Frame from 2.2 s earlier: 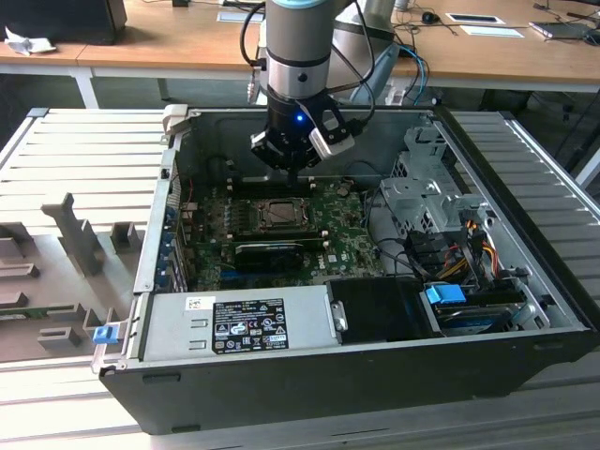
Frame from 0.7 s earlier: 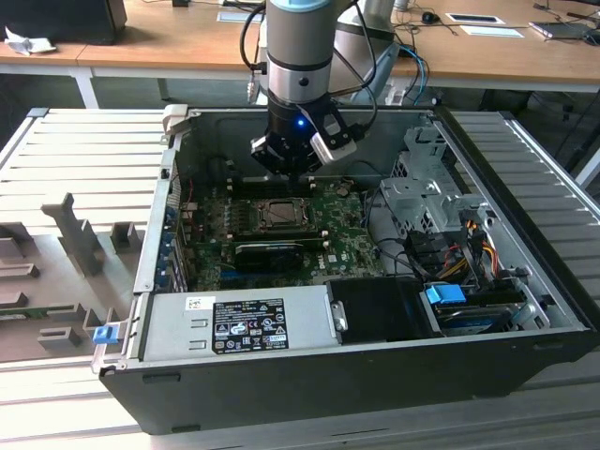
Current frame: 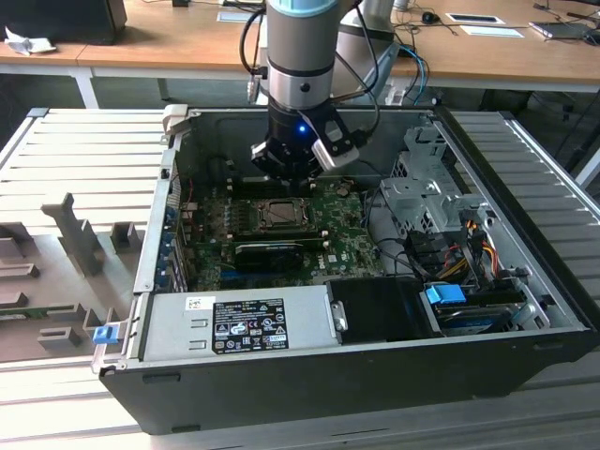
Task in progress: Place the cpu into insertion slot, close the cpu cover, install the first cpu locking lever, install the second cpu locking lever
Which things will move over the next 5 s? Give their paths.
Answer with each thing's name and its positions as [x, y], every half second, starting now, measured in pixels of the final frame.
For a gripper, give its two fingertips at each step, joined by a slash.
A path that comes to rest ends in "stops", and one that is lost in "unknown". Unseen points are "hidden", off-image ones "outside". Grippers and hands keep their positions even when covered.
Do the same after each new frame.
metal cpu locking lever: [287, 219] [287, 219] [286, 220] [285, 222] [284, 224] [283, 225] [282, 226] [281, 228] stops
gripper: [297, 200]/[297, 200] [297, 213]/[297, 213] [297, 223]/[297, 223] [285, 225]/[284, 225] [278, 230]/[278, 230] [278, 233]/[277, 233] [275, 235]/[275, 235] [268, 235]/[268, 235] [264, 237]/[264, 237] stops

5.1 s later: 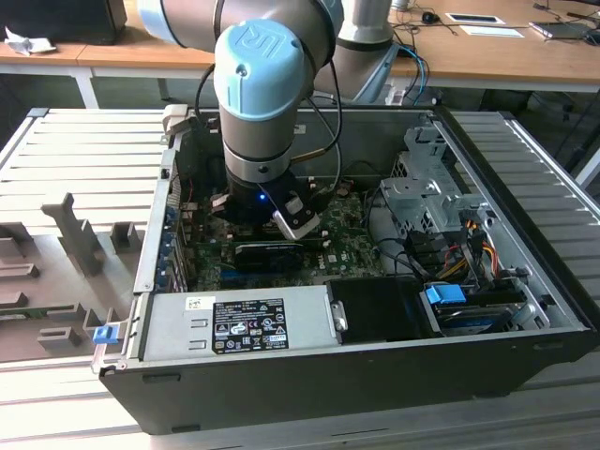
gripper: [261, 239]/[261, 239] [261, 239]/[260, 239] [260, 234]/[260, 234] [260, 233]/[260, 233] [260, 234]/[260, 234] [261, 235]/[260, 235] [260, 233]/[260, 233] [260, 221]/[260, 222] [268, 218]/[267, 218] [275, 211]/[275, 211] [279, 223]/[279, 223]

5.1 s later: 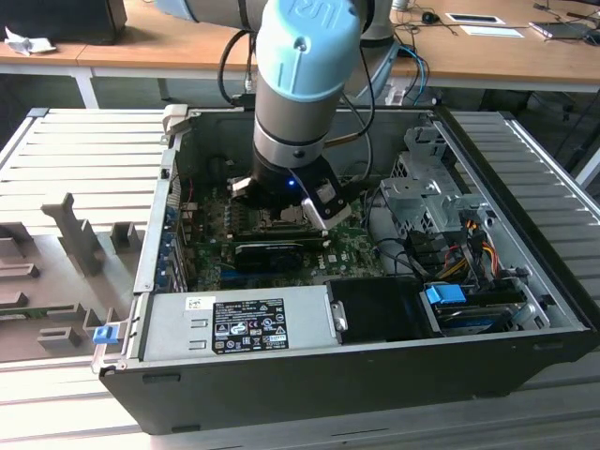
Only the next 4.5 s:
gripper: [276, 224]/[276, 224] [269, 230]/[269, 230] [267, 235]/[267, 235] [261, 237]/[261, 237] stops

